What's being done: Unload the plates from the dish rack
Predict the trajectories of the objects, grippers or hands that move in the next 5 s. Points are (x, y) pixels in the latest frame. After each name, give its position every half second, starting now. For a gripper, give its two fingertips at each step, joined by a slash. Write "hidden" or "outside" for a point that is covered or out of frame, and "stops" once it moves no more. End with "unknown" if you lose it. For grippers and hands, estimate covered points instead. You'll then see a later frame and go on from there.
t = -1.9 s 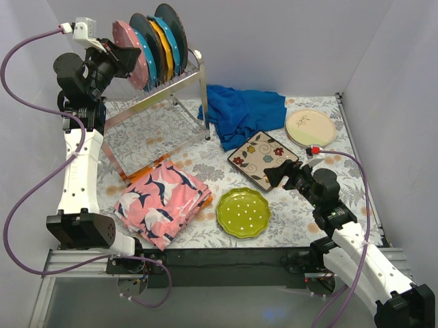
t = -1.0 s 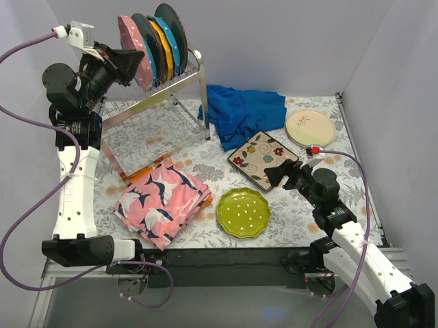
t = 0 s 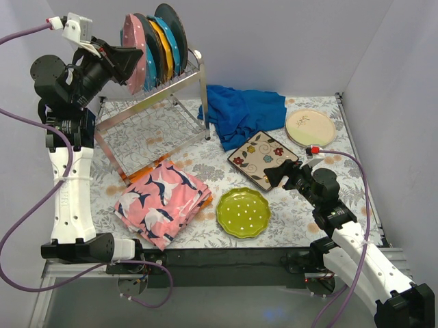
pink dotted plate: (135, 54) (136, 62) (138, 69) (140, 74) (142, 77) (145, 80) (154, 99) (172, 137) (192, 172) (221, 185) (244, 202)
robot's left gripper: (139, 48)/(141, 49) (140, 55)/(142, 56) (141, 66)/(144, 67) (145, 78)/(148, 80) (148, 86)/(151, 87) (151, 94)/(154, 96) (157, 106)/(160, 108) (163, 121)/(165, 123) (161, 123)/(170, 134) (201, 141)/(209, 152) (214, 157)/(225, 166)
robot's right gripper: (265, 169)/(282, 168) (262, 167)/(277, 166) (225, 117)/(236, 116) (172, 90)/(181, 93) (157, 85)/(168, 89) (152, 77)/(164, 81) (156, 86)/(167, 90) (174, 115)/(177, 117) (205, 155)/(208, 156) (254, 165)/(256, 167) (257, 186)/(260, 186)

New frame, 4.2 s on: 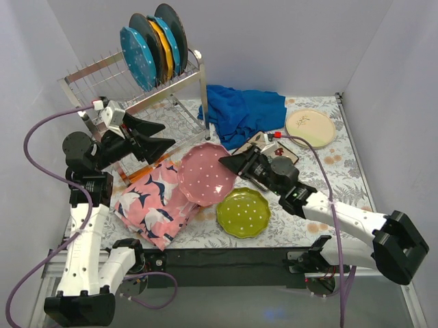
pink dotted plate: (207, 174) (229, 191) (248, 206) (249, 210) stops
robot's left gripper: (164, 125)/(175, 138) (203, 143)/(213, 153) (212, 161)/(224, 169) (218, 174)/(232, 185) (200, 170)/(216, 180) stops
robot's right gripper: (221, 158)/(223, 159) (259, 171)/(261, 172) (256, 191)/(259, 191) (257, 193)/(260, 193) (259, 196)/(262, 196) (262, 197)/(265, 199) (264, 198)/(270, 200) (271, 197)/(277, 198) (273, 197)/(275, 197) (273, 198)/(273, 198) (271, 198)/(271, 198)

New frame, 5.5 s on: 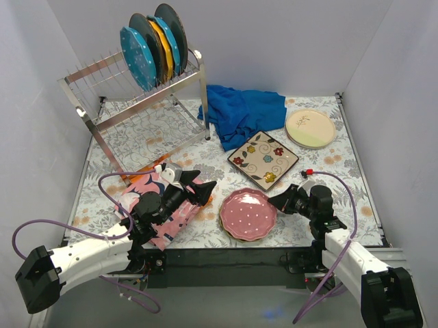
robot's left gripper: (200, 171)/(216, 181) (200, 171)/(216, 180) (200, 171)/(216, 181) (200, 171)/(216, 181) (200, 172)/(217, 181) (204, 142)/(225, 150) (168, 60)/(188, 60) (126, 49)/(139, 45) (144, 56)/(154, 53) (146, 53)/(153, 52) (147, 50)/(149, 50)
robot's right gripper: (269, 199)/(269, 199) (267, 200)/(267, 200) (268, 196)/(268, 196) (270, 191)/(270, 191) (273, 184)/(273, 184) (266, 175)/(282, 175) (264, 181)/(277, 180) stops

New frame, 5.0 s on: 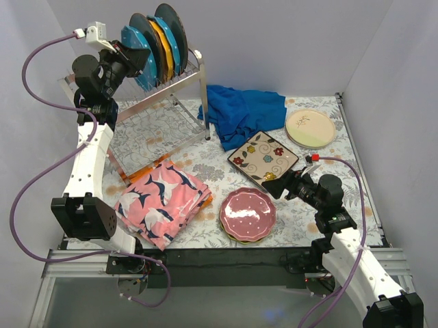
robot's left gripper: (147, 50)/(150, 50) (144, 51)/(152, 50) (145, 54)/(155, 52) (145, 55)/(157, 53) (146, 59)/(157, 57) (147, 59)/(157, 58) (149, 58)/(157, 57) (150, 54)/(155, 53) (149, 54)/(154, 54) (149, 53)/(160, 50) (145, 51)/(156, 46)

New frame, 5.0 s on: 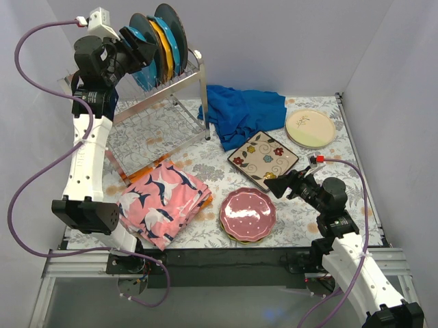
blue dotted plate: (140, 59) (140, 59) (139, 59) (139, 59) (139, 59) (138, 59) (138, 58) (138, 57) (138, 55) (134, 57) (130, 54)
robot's left gripper: (145, 50)/(156, 46) (144, 48)/(153, 44) (147, 47)/(148, 47) (146, 47)/(148, 46) (146, 47)/(147, 46) (144, 49)/(146, 48) (143, 49)/(145, 48) (144, 49)/(145, 48) (145, 50)/(147, 50) (141, 52)/(143, 52) (138, 51)/(140, 50)
robot's right gripper: (265, 179)/(278, 176) (265, 180)/(278, 176) (265, 180)/(278, 176) (266, 178)/(279, 175) (243, 124)/(258, 118) (177, 94)/(194, 82) (147, 88)/(162, 74) (142, 79)/(157, 64) (139, 78)/(154, 65) (144, 69)/(150, 65) (141, 65)/(147, 60)

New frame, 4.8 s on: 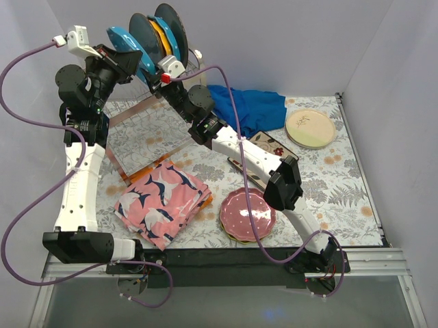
blue dotted plate: (131, 55) (128, 52) (124, 50) (124, 47) (127, 48) (133, 51) (147, 59) (165, 69) (190, 78) (220, 97) (246, 124)
robot's left gripper: (140, 51)/(141, 51) (137, 50)/(139, 49) (134, 48)/(136, 48) (135, 48)/(137, 48) (138, 51)/(140, 52) (143, 55)/(145, 55) (151, 60)/(153, 61) (163, 71)/(164, 72) (187, 77)/(188, 79) (214, 92)/(215, 94) (252, 123)/(252, 124)
robot's right gripper: (142, 66)/(148, 61) (140, 62)/(146, 57) (137, 60)/(143, 54) (138, 57)/(144, 52) (140, 59)/(147, 53) (146, 60)/(153, 54) (156, 63)/(163, 57) (170, 71)/(176, 66) (193, 76)/(199, 71) (221, 93)/(227, 90) (249, 120)/(255, 118)

